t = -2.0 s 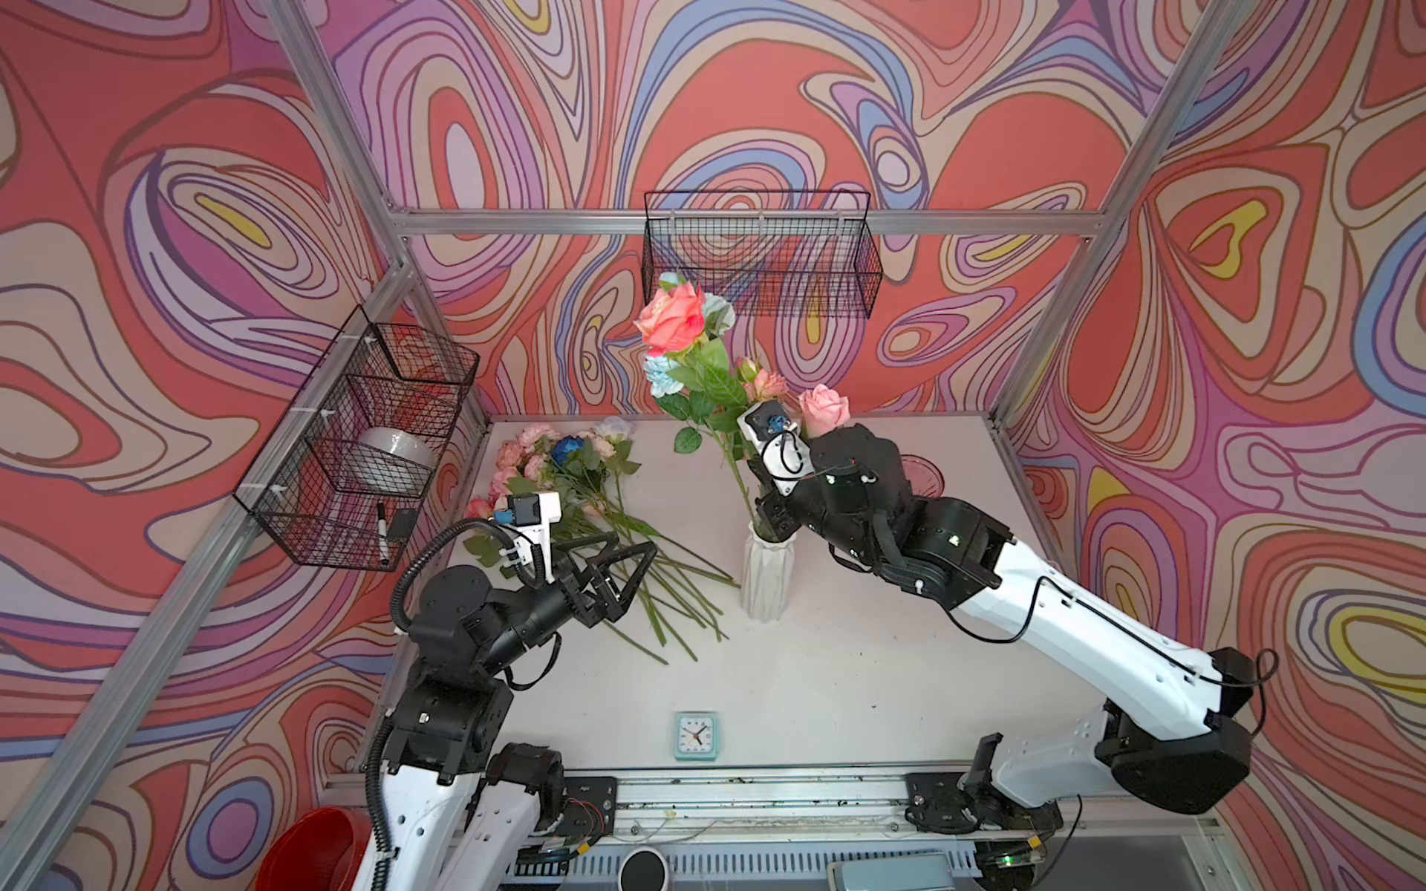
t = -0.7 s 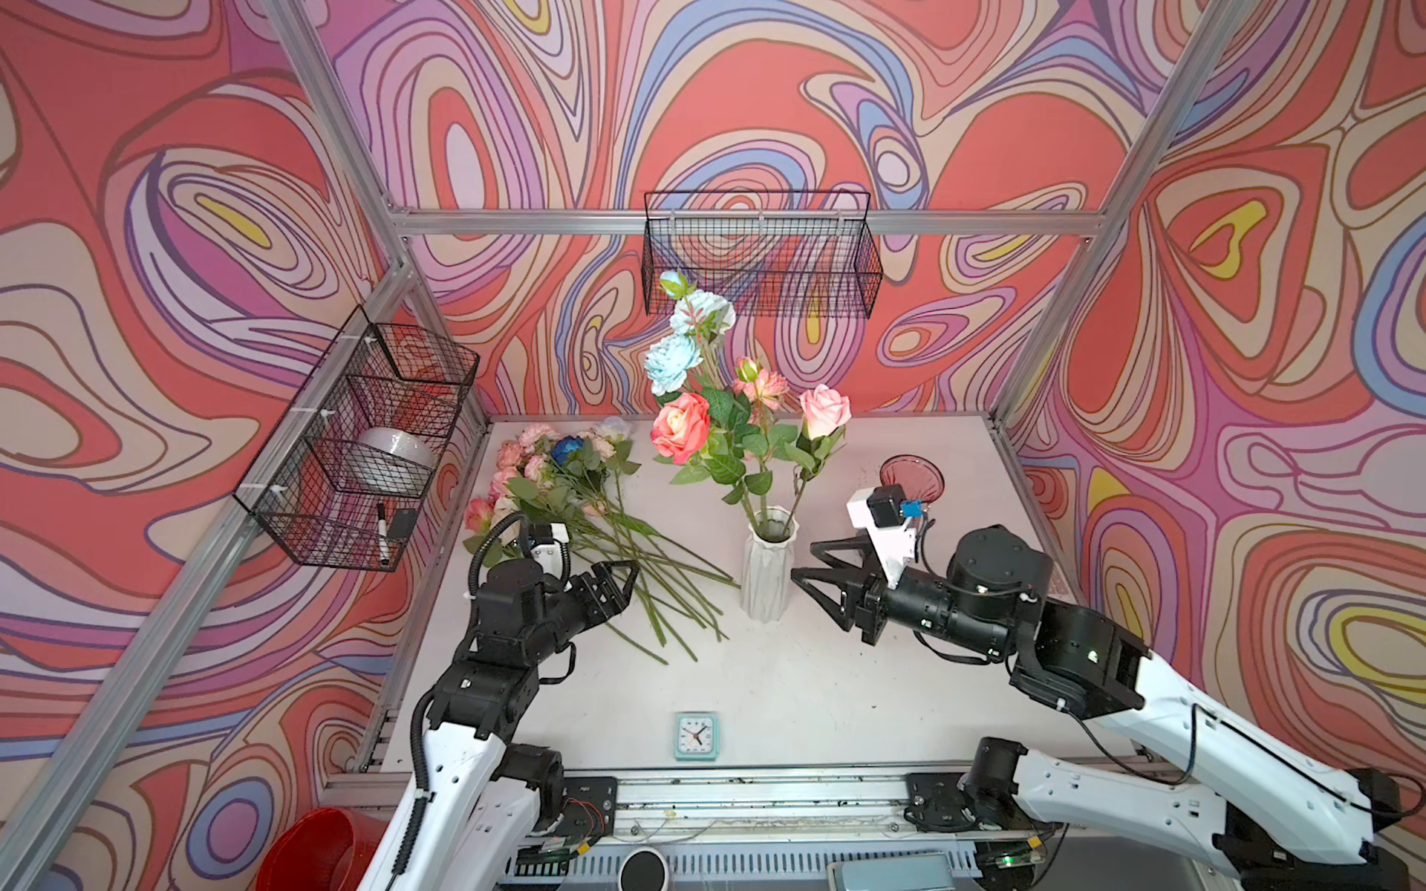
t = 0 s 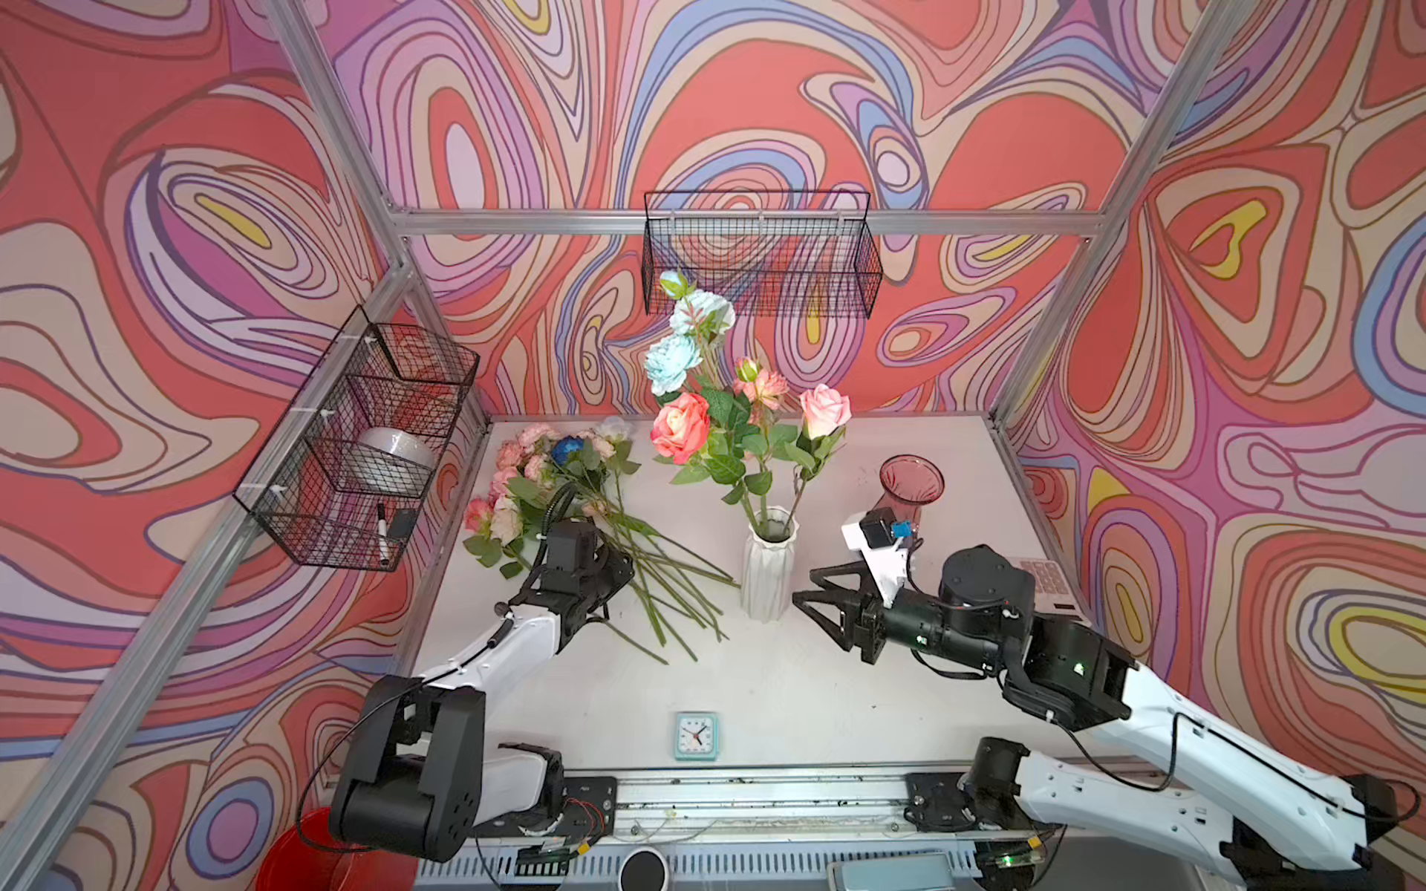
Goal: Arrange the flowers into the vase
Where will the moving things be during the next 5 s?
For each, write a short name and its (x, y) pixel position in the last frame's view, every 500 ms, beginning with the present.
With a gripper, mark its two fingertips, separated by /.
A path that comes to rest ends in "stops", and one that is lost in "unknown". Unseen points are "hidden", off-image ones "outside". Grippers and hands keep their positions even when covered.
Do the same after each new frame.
peach-pink rose: (539, 566) (539, 566) (539, 566) (539, 567) (536, 563) (525, 513) (549, 419) (620, 356) (661, 358) (703, 368) (797, 332)
robot's left gripper: (619, 570)/(630, 559) (619, 556)/(628, 546) (575, 600)/(587, 585) (569, 608)/(577, 596) (574, 608)/(576, 607) (542, 567)/(544, 565) (578, 514)/(580, 513) (633, 518)/(634, 520) (652, 532)/(652, 534) (656, 514)/(654, 544) (624, 512)/(647, 529)
robot's right gripper: (794, 596)/(810, 577) (803, 597)/(820, 578) (805, 599)/(822, 580) (812, 599)/(829, 581) (817, 599)/(835, 580) (823, 598)/(843, 577) (766, 606)/(780, 579) (682, 594)/(693, 561) (629, 470)/(649, 437) (650, 472)/(651, 472) (754, 426)/(754, 426)

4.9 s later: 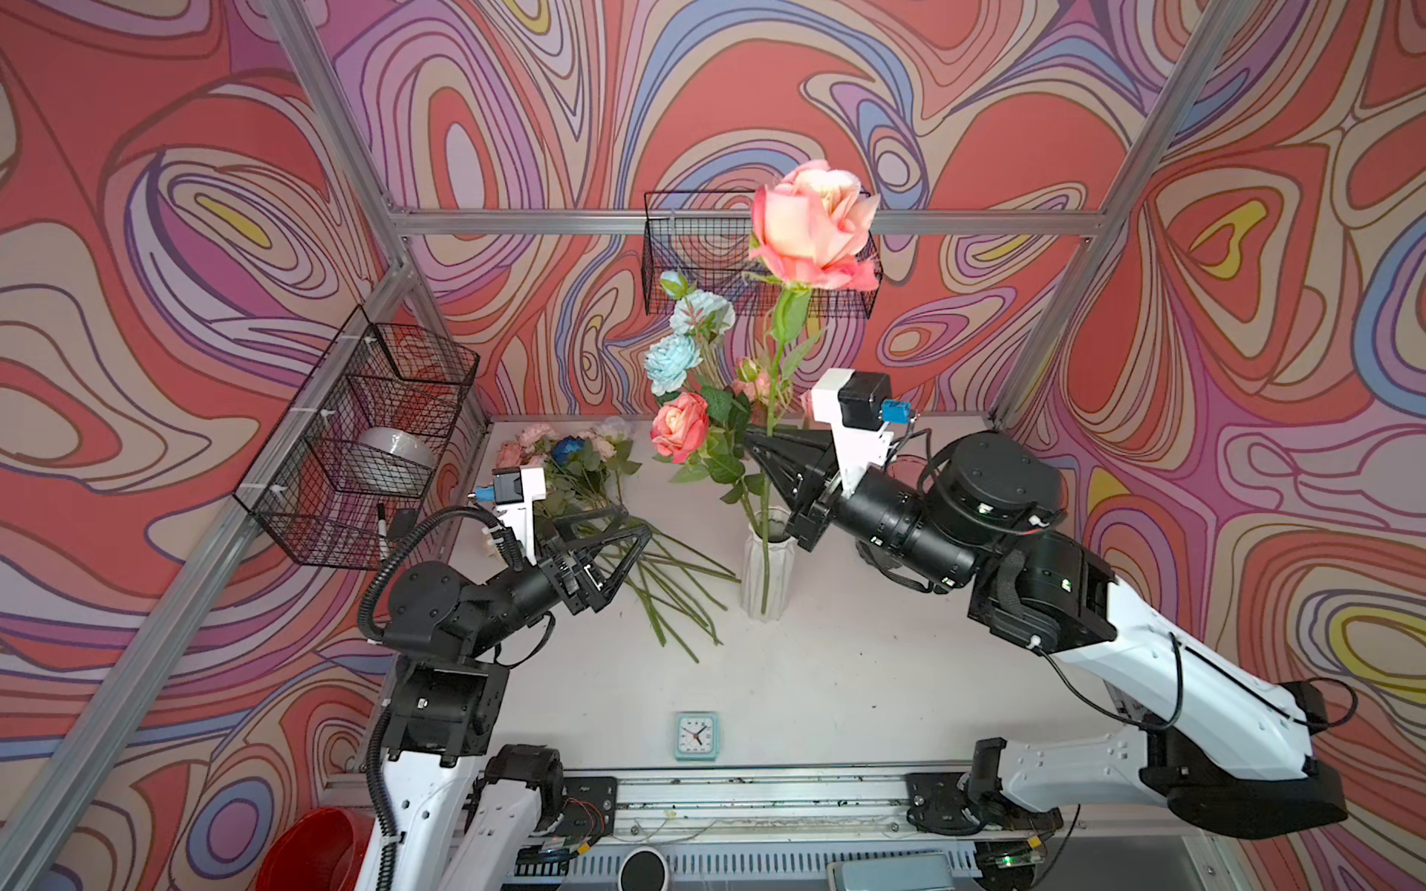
peach-pink rose: (795, 334) (803, 323) (791, 372) (764, 449) (753, 459) stops
dark blue rose: (619, 519) (619, 519) (619, 519) (619, 519) (619, 519) (619, 519) (619, 519) (619, 519) (619, 519) (619, 519) (603, 490)
robot's left gripper: (626, 510)/(648, 529) (624, 521)/(650, 532) (625, 524)/(651, 534) (618, 526)/(648, 527) (608, 546)/(636, 531) (617, 567)/(627, 557) (604, 509)/(612, 502) (596, 505)/(606, 497) (601, 504)/(605, 500) (603, 504)/(604, 502) (584, 452)/(585, 450)
robot's right gripper: (743, 438)/(744, 437) (757, 401)/(757, 401) (756, 401)/(765, 395) (767, 421)/(813, 396) (843, 486)/(860, 467) (809, 563)/(817, 553) (815, 574)/(822, 566) (824, 572)/(832, 564) stops

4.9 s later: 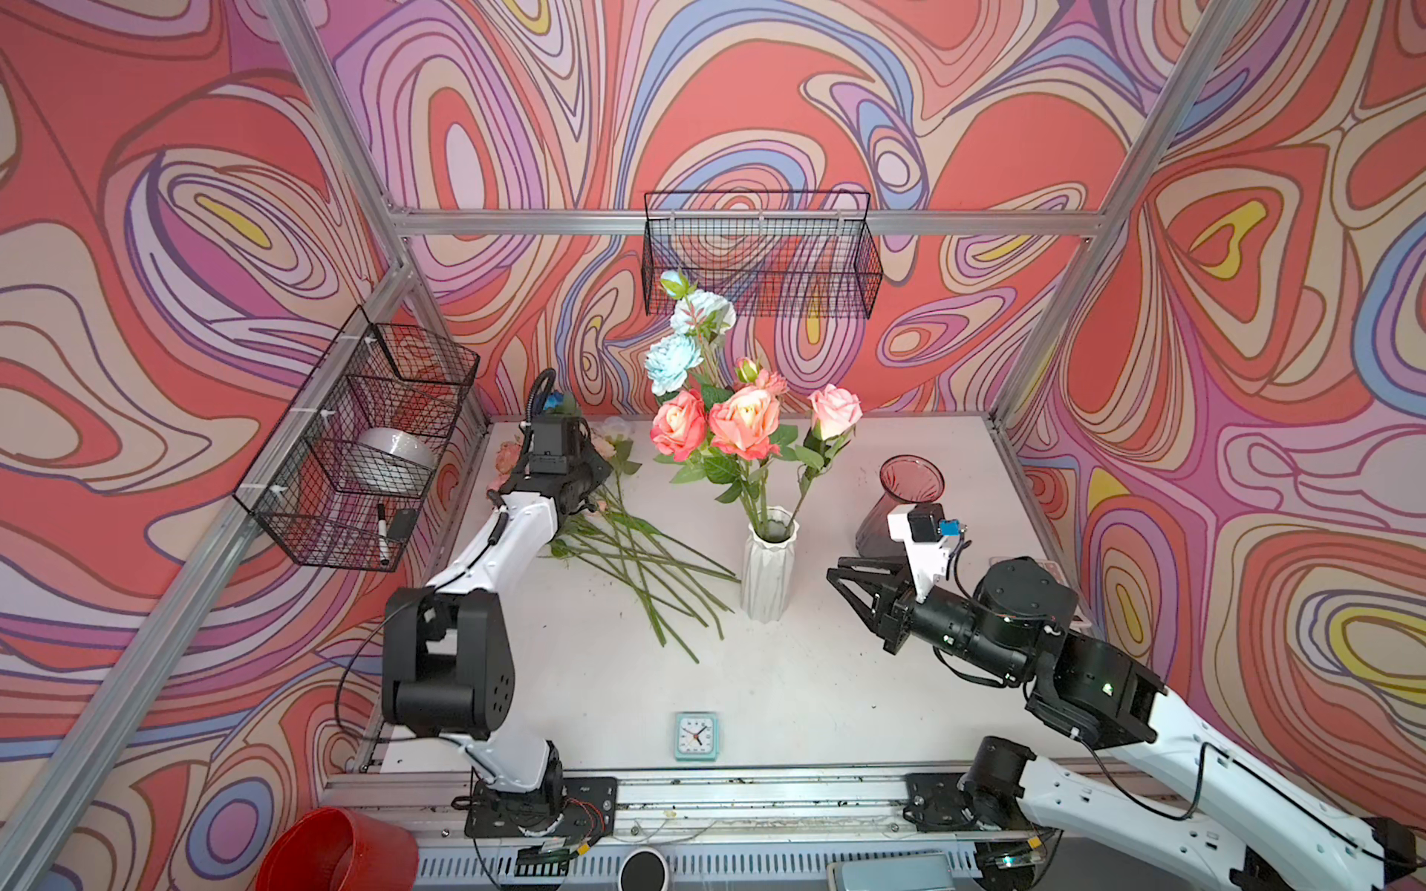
dark blue rose: (610, 492) (575, 479) (622, 550) (626, 541) (691, 479) (945, 390) (895, 363) (849, 356) (800, 443) stops
robot's left gripper: (592, 468)/(593, 467) (563, 468)/(564, 467) (611, 537)/(612, 537) (624, 538)/(625, 539) (595, 508)/(625, 525) (576, 527)/(615, 524) (581, 538)/(620, 530) (582, 538)/(621, 529) (590, 539)/(629, 527) (594, 548)/(627, 529) (611, 564)/(626, 550)
robot's right gripper: (829, 572)/(838, 564) (812, 581)/(832, 558) (712, 642)/(725, 610) (625, 671)/(633, 644) (669, 634)/(669, 634) (799, 513)/(800, 512) (803, 439)/(803, 439) (781, 454)/(781, 454) (769, 518)/(800, 500) (807, 556)/(835, 542) (818, 573)/(832, 568)

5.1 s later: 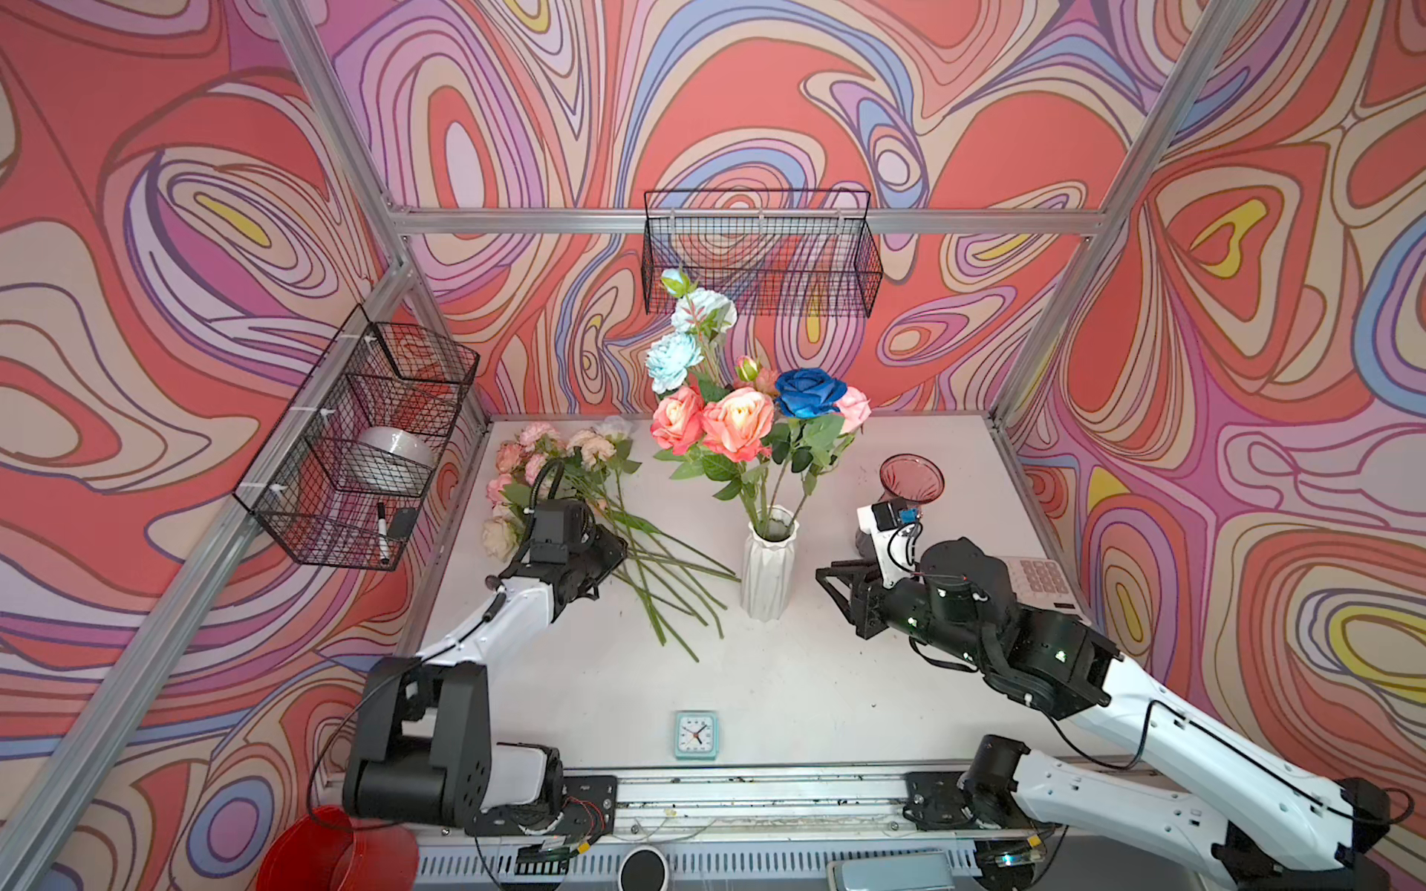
pale pink peony spray: (602, 506) (602, 506) (602, 506) (606, 503) (584, 432) (584, 426) (606, 425) (637, 408) (708, 358) (845, 272) (843, 244)
robot's left gripper: (612, 557)/(626, 543) (615, 530)/(625, 520) (620, 526)/(625, 521) (622, 525)/(624, 523) (608, 453)/(609, 451) (601, 483)/(602, 483) (636, 550)/(637, 551) (648, 554)/(648, 556) (616, 514)/(637, 545) (597, 527)/(632, 535) (601, 531)/(636, 536)
robot's right gripper: (818, 574)/(830, 569) (825, 573)/(837, 568) (828, 573)/(839, 569) (830, 573)/(842, 568) (832, 573)/(845, 568) (782, 598)/(799, 581) (651, 632)/(669, 595) (629, 602)/(630, 600) (719, 562)/(720, 561) (797, 491)/(797, 491) (794, 424)/(795, 424)

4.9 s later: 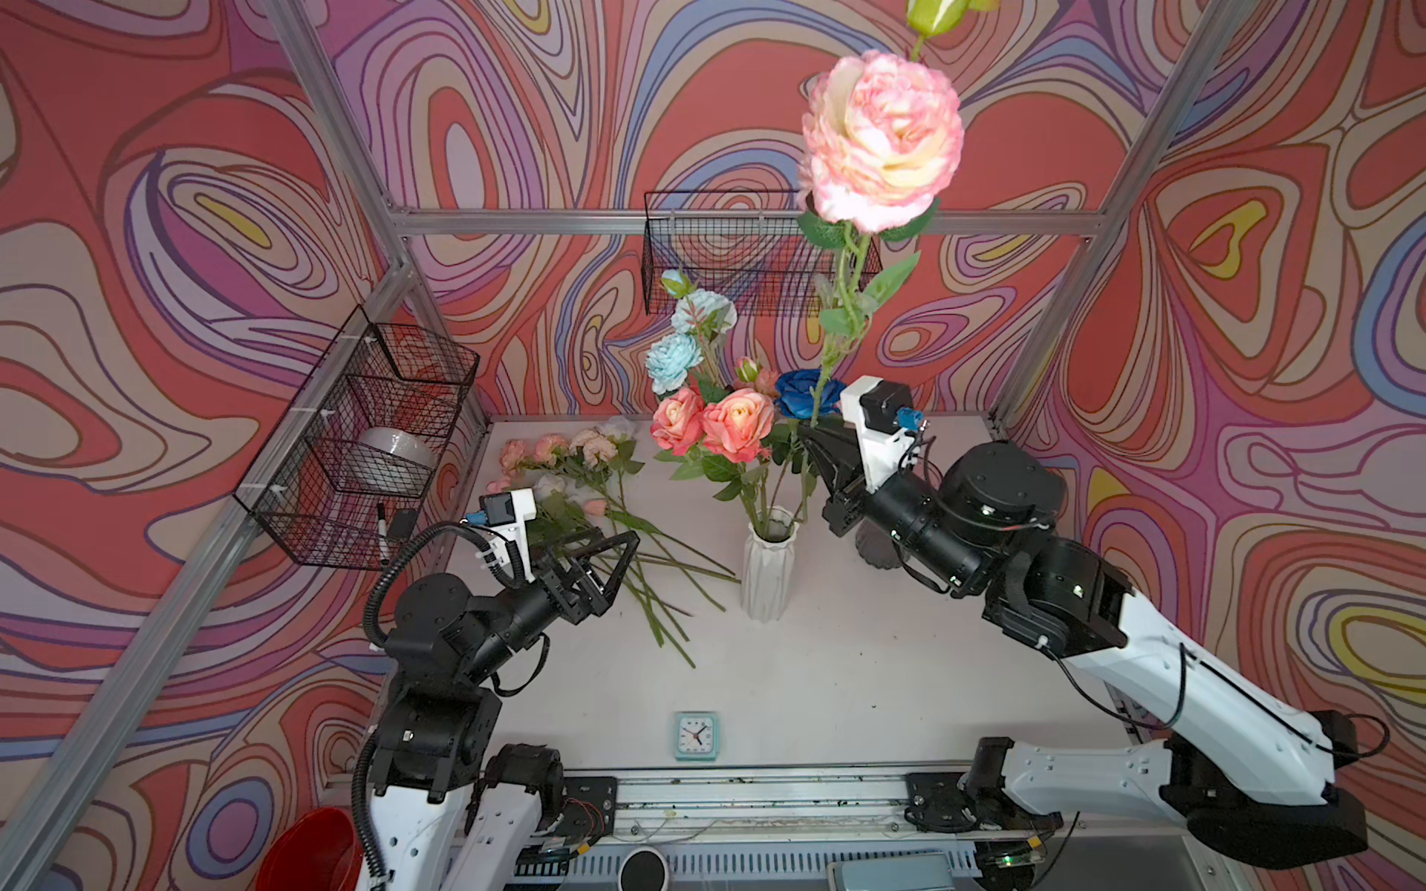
pale pink peony spray: (858, 229) (784, 304) (803, 422) (825, 423) (802, 420) (795, 426) (795, 444) (794, 460) (788, 470) stops
robot's left gripper: (601, 531)/(636, 536) (602, 532)/(636, 536) (607, 530)/(641, 533) (615, 529)/(646, 529) (621, 531)/(650, 528) (626, 533)/(653, 528) (628, 534)/(655, 527) (629, 531)/(656, 523) (635, 541)/(660, 529) (644, 541)/(670, 527) (692, 523)/(718, 507)
robot's right gripper: (801, 431)/(802, 431) (770, 451)/(770, 451) (768, 492)/(798, 475) (787, 488)/(811, 478) (790, 489)/(791, 488) (779, 506)/(780, 505) (776, 540)/(807, 525) (804, 589)/(833, 572) (782, 602)/(824, 576) (760, 565)/(806, 537) (755, 555)/(803, 526)

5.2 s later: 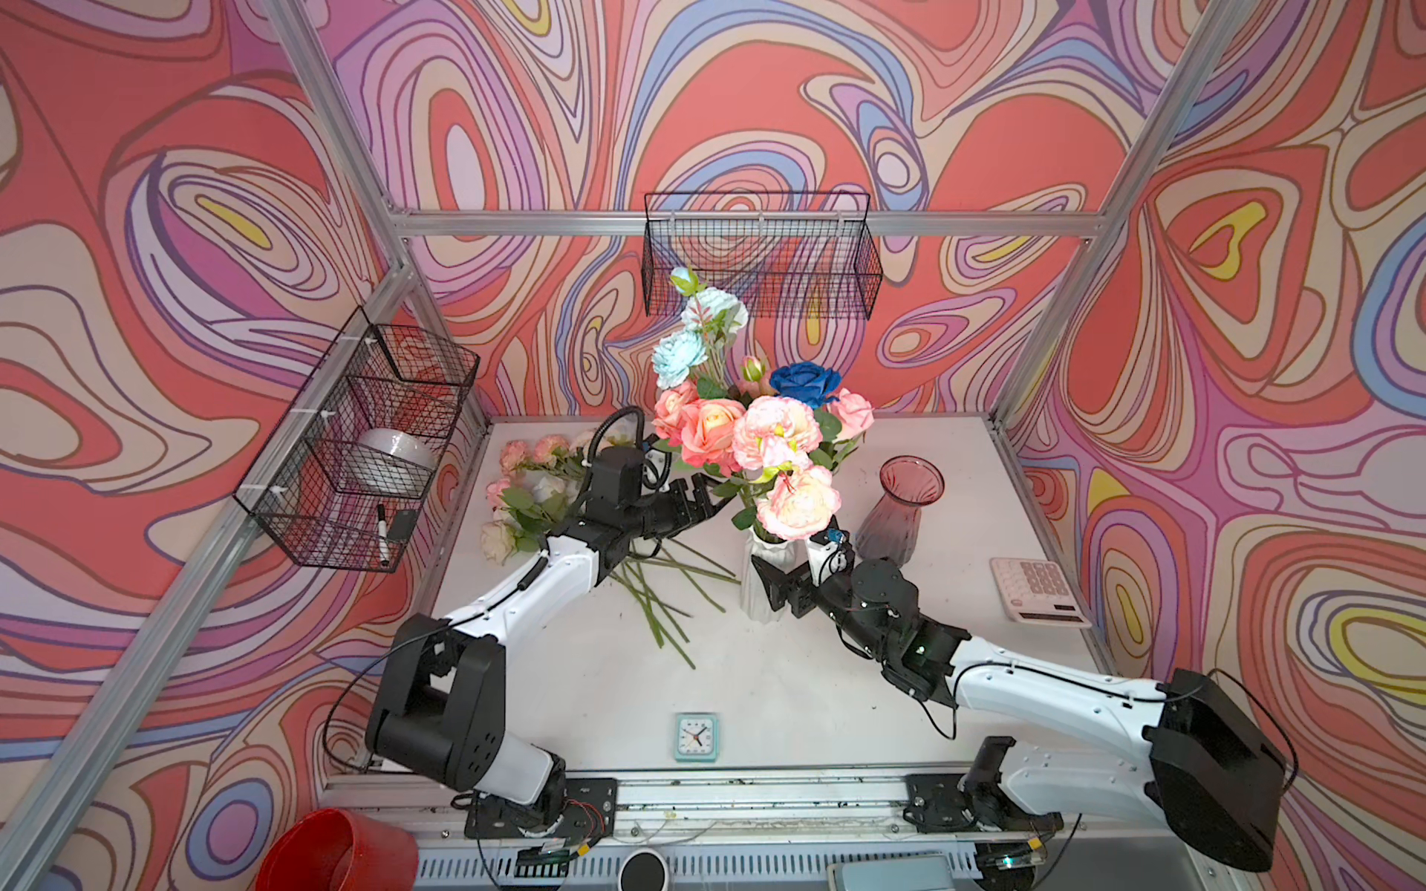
coral rose: (713, 459) (713, 459) (715, 452) (718, 449) (720, 441) (726, 410) (729, 376) (723, 361) stops
peach-pink rose: (731, 470) (731, 470) (735, 463) (737, 460) (737, 449) (739, 416) (738, 379) (733, 364) stops
dark blue rose: (795, 437) (795, 437) (800, 432) (802, 433) (801, 425) (802, 397) (799, 362) (792, 345) stops
pale pink peony spray: (784, 472) (784, 472) (789, 466) (785, 475) (775, 462) (767, 422) (763, 376) (756, 355) stops
white ribbed vase: (769, 566) (769, 566) (769, 566) (769, 561) (770, 551) (771, 524) (768, 493) (763, 478) stops
light blue flower spray: (715, 381) (715, 381) (722, 374) (726, 372) (730, 364) (736, 340) (739, 310) (731, 297) stops
light pink rose: (822, 459) (822, 459) (827, 454) (828, 456) (827, 447) (825, 420) (820, 385) (813, 370) stops
small salmon flower with bud: (762, 430) (762, 430) (766, 425) (766, 423) (767, 415) (770, 388) (770, 356) (763, 341) stops
robot's left gripper: (706, 506)/(734, 491) (729, 517)/(761, 505) (734, 519)/(765, 508) (738, 516)/(767, 505) (730, 512)/(760, 497) (683, 499)/(714, 479) (665, 540)/(699, 521) (660, 559)/(696, 539) stops
robot's right gripper: (753, 557)/(801, 527) (748, 548)/(797, 519) (746, 532)/(789, 508) (748, 529)/(787, 508) (749, 520)/(787, 500) (754, 491)/(793, 475) (751, 449)/(789, 437) (741, 429)/(778, 418) (736, 435)/(783, 420) (748, 449)/(797, 435) (789, 499)/(834, 490)

